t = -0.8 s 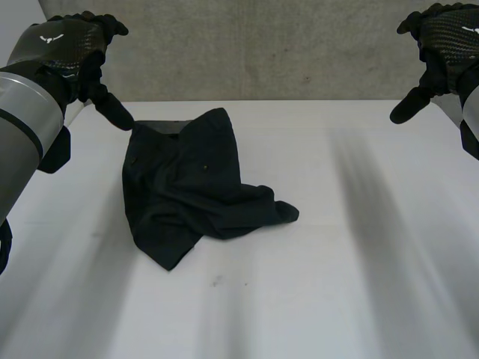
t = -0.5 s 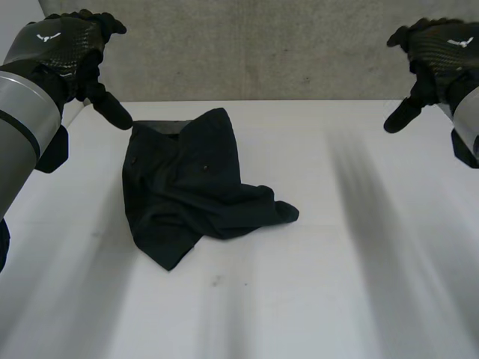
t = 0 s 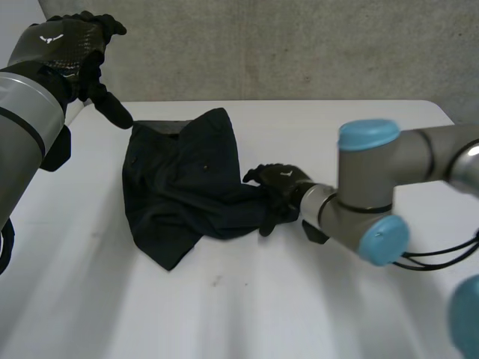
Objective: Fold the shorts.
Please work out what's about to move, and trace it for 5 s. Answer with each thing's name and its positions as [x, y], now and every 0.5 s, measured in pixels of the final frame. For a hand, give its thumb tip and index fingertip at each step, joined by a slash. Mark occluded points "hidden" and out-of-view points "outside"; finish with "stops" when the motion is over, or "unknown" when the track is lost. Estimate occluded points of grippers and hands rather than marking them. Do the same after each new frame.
dark shorts: [194, 187] [207, 181] [193, 214] [183, 240] [183, 240] [183, 240] [187, 191] [205, 169] [232, 187] [251, 201] [251, 201]
left robot hand: [129, 125]/[124, 31] [127, 123]/[122, 30] [130, 137]/[128, 47] [133, 169]/[132, 80] [132, 269]/[129, 182] [131, 301]/[136, 234] [129, 194]/[143, 157] [144, 124]/[160, 87] [173, 119]/[187, 64] [194, 111]/[202, 37] [163, 251]/[165, 194]
right robot hand: [264, 233]/[245, 180] [284, 190]/[274, 168] [258, 256]/[234, 220] [240, 310]/[205, 261] [253, 311]/[218, 258] [236, 308]/[213, 257] [267, 194]/[255, 159] [298, 123]/[288, 89] [301, 129]/[289, 81] [306, 133]/[294, 69] [343, 270]/[319, 218]

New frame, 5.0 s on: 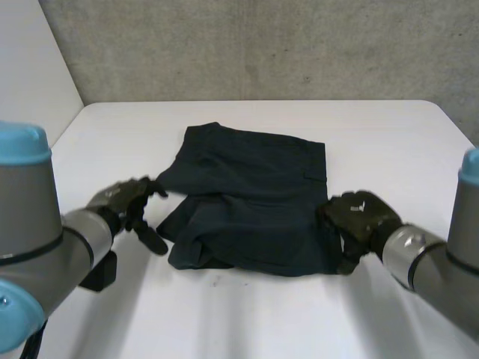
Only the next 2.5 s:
dark shorts: [251, 201] [251, 201] [244, 189] [240, 204] [238, 209] [237, 194]
left robot hand: [163, 251]/[165, 194] [181, 283]/[180, 228] [174, 239]/[177, 213] [168, 244]/[177, 216] [178, 214]/[193, 185] [196, 146]/[213, 123]
right robot hand: [343, 270]/[319, 218] [327, 275]/[311, 229] [338, 242]/[325, 213] [340, 266]/[318, 213] [326, 303]/[302, 228] [287, 289]/[284, 217]

